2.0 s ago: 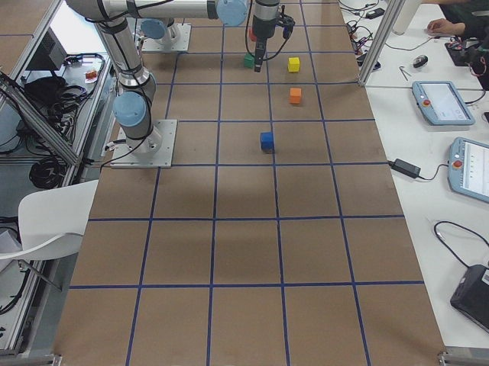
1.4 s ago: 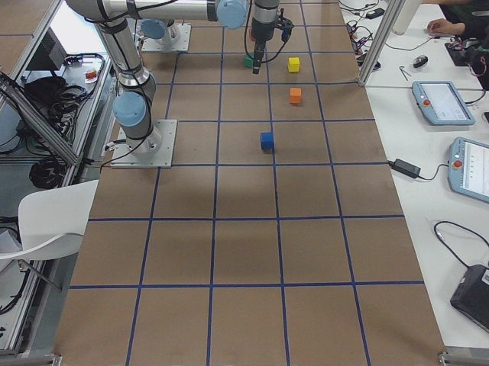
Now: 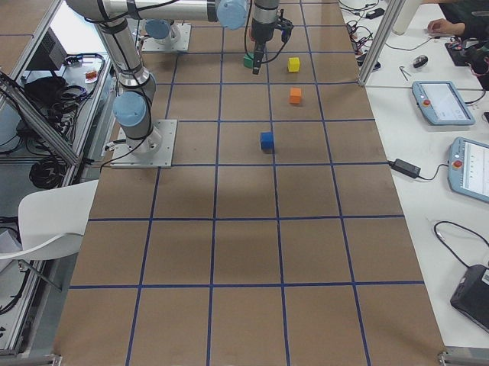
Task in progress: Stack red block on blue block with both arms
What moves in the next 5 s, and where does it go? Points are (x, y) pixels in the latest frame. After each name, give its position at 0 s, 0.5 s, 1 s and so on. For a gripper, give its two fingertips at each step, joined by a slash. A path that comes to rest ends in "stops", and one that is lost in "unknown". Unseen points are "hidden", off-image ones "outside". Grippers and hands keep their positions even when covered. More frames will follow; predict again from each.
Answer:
red block: hidden hidden hidden hidden hidden hidden (270, 71) (269, 76) (268, 81) stops
robot's left gripper: outside (257, 7)/(260, 16) (253, 24)/(255, 33) (253, 32)/(255, 37) (258, 30)/(259, 35) (271, 35)/(270, 40) (271, 57)/(270, 64) (268, 72)/(268, 79) (269, 74)/(268, 82) (273, 58)/(272, 68) (273, 22)/(273, 31)
robot's right gripper: (258, 60)/(256, 74) (258, 60)/(256, 74) (258, 60)/(255, 74) (258, 60)/(255, 74) (258, 60)/(255, 74) (258, 60)/(256, 74) (259, 61)/(257, 75) (267, 60)/(265, 74) (268, 59)/(266, 74) (268, 61)/(266, 76) (267, 66)/(266, 80)

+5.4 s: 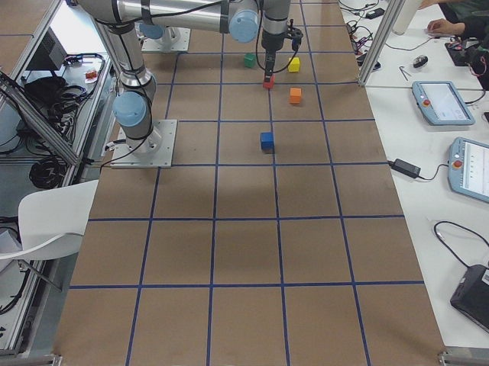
robot's left gripper: outside/(270, 6) outside stops
robot's right gripper: (269, 68)/(268, 82) (274, 65)/(273, 79) (275, 64)/(274, 77) (277, 62)/(276, 75) (276, 64)/(276, 77) (276, 66)/(275, 79) (273, 70)/(273, 83) (271, 71)/(270, 84) (270, 75)/(269, 82) (270, 71)/(269, 79) (270, 71)/(270, 79)

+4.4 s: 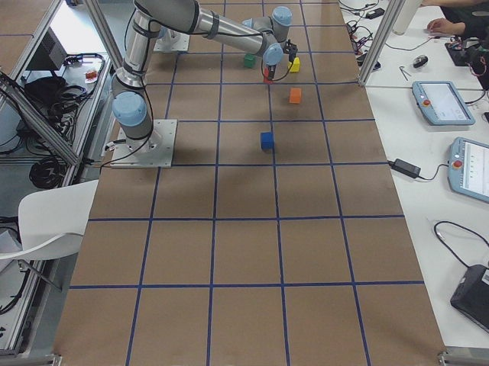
red block: (268, 76) (269, 80) (269, 83) (268, 98) (267, 111) (267, 121) (267, 130) stops
robot's right gripper: (270, 72)/(269, 80) (270, 69)/(270, 77) (271, 76)/(271, 85) (268, 93)/(268, 102) (270, 112)/(272, 121) (270, 124)/(272, 133) (269, 125)/(271, 135) stops

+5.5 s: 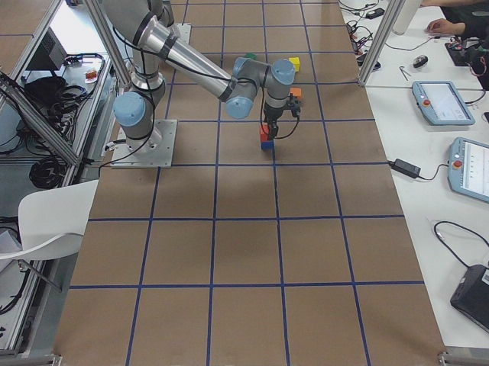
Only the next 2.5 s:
robot's right gripper: (267, 123)/(270, 139) (274, 112)/(277, 129) (277, 91)/(279, 108) (271, 73)/(272, 90) (265, 61)/(267, 77) (259, 56)/(260, 73)

